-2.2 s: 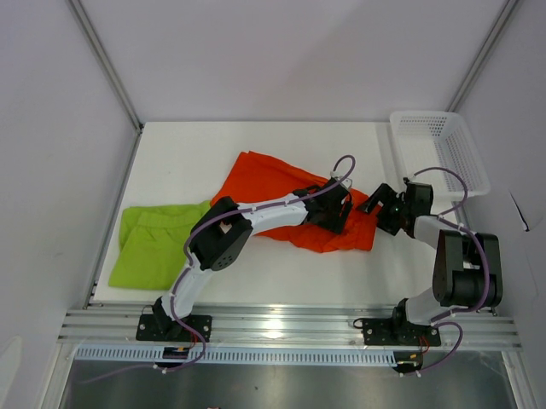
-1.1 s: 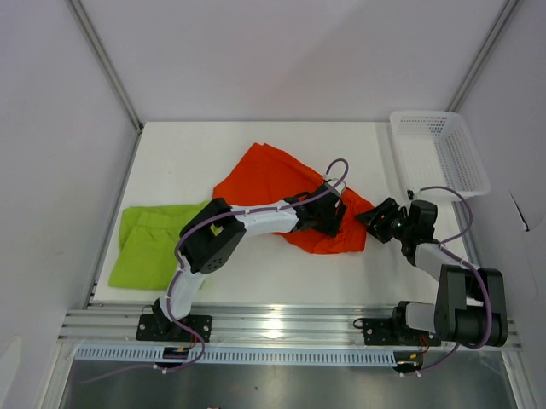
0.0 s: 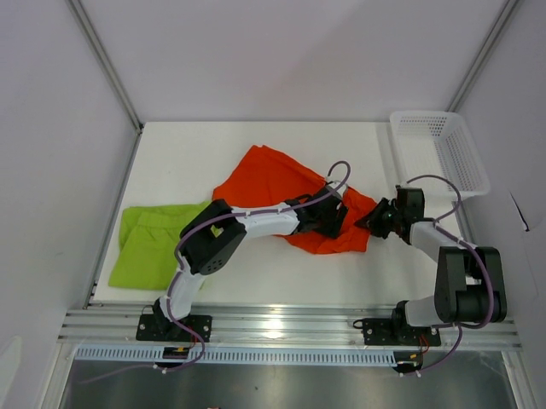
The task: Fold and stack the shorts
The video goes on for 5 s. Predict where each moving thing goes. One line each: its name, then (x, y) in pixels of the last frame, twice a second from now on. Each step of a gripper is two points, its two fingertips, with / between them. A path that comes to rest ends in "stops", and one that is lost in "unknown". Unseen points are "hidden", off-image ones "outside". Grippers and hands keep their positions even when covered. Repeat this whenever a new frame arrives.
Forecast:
orange shorts: (291, 202) (310, 212) (312, 211) (311, 213) (311, 218) (312, 222) (311, 218) (303, 218) (295, 218) (297, 218) (300, 217)
robot's left gripper: (321, 226)/(338, 233) (300, 224)/(320, 229) (310, 215)/(326, 216) (305, 243)/(322, 247) (314, 250)/(330, 253) (311, 248)/(330, 250) (240, 230)/(258, 226) (240, 230)/(253, 227) (246, 229)/(255, 228) (242, 229)/(250, 228) (296, 201)/(303, 201)
robot's right gripper: (357, 224)/(358, 225) (380, 231)/(382, 232) (383, 222)/(384, 223) (378, 214)/(380, 214) (377, 206)/(378, 206) (378, 193)/(379, 193) (374, 189)/(376, 189) (357, 182)/(359, 181) (326, 184)/(328, 183) (332, 185)/(333, 184) (352, 191)/(354, 190)

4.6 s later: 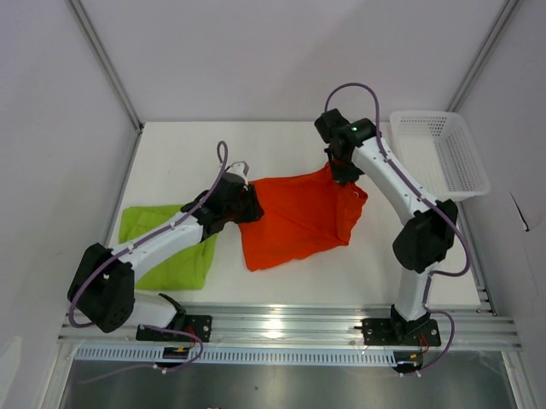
orange shorts: (300, 216) (300, 217) (299, 217) (297, 216) (295, 214) (295, 212) (292, 211) (291, 214) (291, 220) (284, 223) (279, 225)
robot's left gripper: (254, 213)/(263, 212) (308, 210)/(313, 209) (322, 191)/(324, 190) (317, 186)/(317, 186) (314, 176)/(314, 176) (292, 175)/(292, 175) (255, 220)/(255, 220) (274, 227)/(274, 227) (276, 229)/(276, 229) (262, 231)/(262, 231) (247, 246)/(247, 246)
robot's right gripper: (346, 184)/(348, 184) (348, 189)/(350, 189) (344, 191)/(345, 191) (344, 193)/(346, 193) (343, 204)/(344, 203) (344, 190)/(346, 190) (333, 183)/(335, 183) (310, 187)/(312, 187) (289, 203)/(291, 203) (280, 210)/(281, 210) (253, 209)/(269, 210)

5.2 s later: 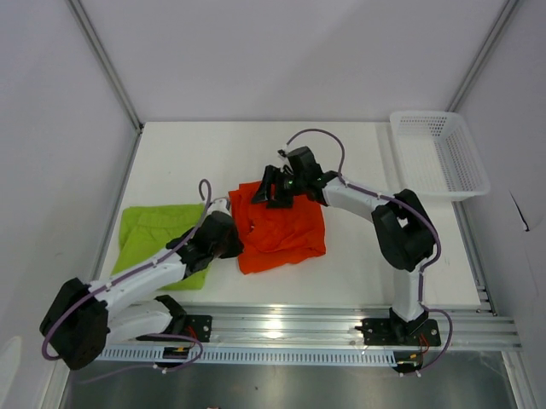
robot's left gripper: (242, 244)/(242, 244) (227, 230)/(227, 230) (232, 213)/(232, 213) (229, 219)/(229, 219) (227, 206)/(227, 206) (250, 201)/(250, 201) (244, 208)/(244, 208) (245, 203)/(245, 203) (241, 208)/(252, 205) (235, 220)/(247, 218) (233, 224)/(248, 221)
robot's right gripper: (253, 202)/(266, 206) (261, 202)/(261, 202) (247, 236)/(247, 236) (243, 243)/(243, 243) (253, 222)/(259, 221) (280, 207)/(282, 208) (276, 219)/(284, 222) (305, 180)/(318, 186) (297, 185)/(306, 190) (289, 193)/(289, 193) (320, 216)/(331, 225)

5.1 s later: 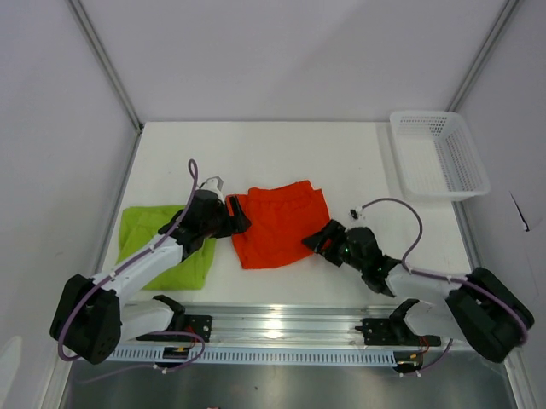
orange shorts: (278, 225) (277, 226) (276, 227) (276, 227) (277, 226) (277, 228) (274, 231) (264, 236) (240, 233) (193, 233) (165, 247)
robot's left gripper: (230, 226)/(250, 223) (221, 229)/(246, 223) (221, 234)/(245, 227) (228, 228)/(251, 221) (236, 222)/(254, 217) (247, 223)/(256, 221) (256, 219)/(257, 218) (252, 221)/(252, 221) (230, 209)/(230, 209) (169, 215)/(169, 215) (138, 226)/(138, 226)
robot's right gripper: (304, 240)/(318, 249) (324, 239)/(344, 250) (314, 222)/(330, 232) (307, 210)/(320, 218) (302, 212)/(311, 216) (303, 217)/(307, 218) (301, 225)/(301, 225) (287, 226)/(287, 226) (259, 218)/(259, 218) (208, 220)/(208, 220) (179, 237)/(179, 237)

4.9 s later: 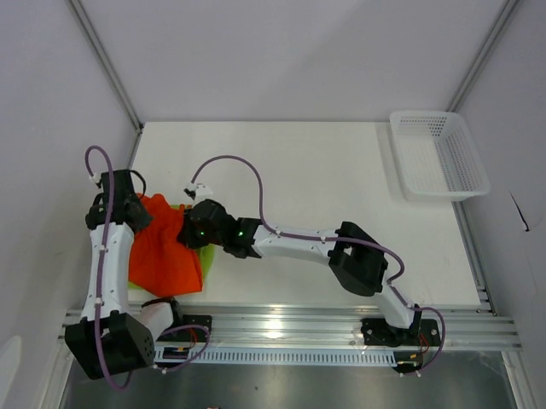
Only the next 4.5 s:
orange shorts: (165, 246) (164, 251) (164, 254) (165, 254) (167, 256) (168, 254) (166, 253) (159, 253) (154, 253) (154, 253)
robot's left gripper: (140, 225)/(140, 225) (132, 238)/(134, 237) (114, 244)/(139, 224) (121, 216)/(145, 196) (153, 230)/(168, 208) (152, 233)/(161, 209) (159, 195)/(176, 176) (213, 197)/(238, 189) (203, 225)/(228, 220) (197, 226)/(222, 225)
robot's right gripper: (180, 237)/(180, 237) (183, 243)/(183, 243) (192, 252)/(200, 250) (183, 229)/(193, 227) (183, 236)/(189, 237) (192, 235)/(198, 237) (233, 178)/(252, 179) (325, 184)/(353, 186) (348, 208)/(375, 211) (350, 210)/(377, 215)

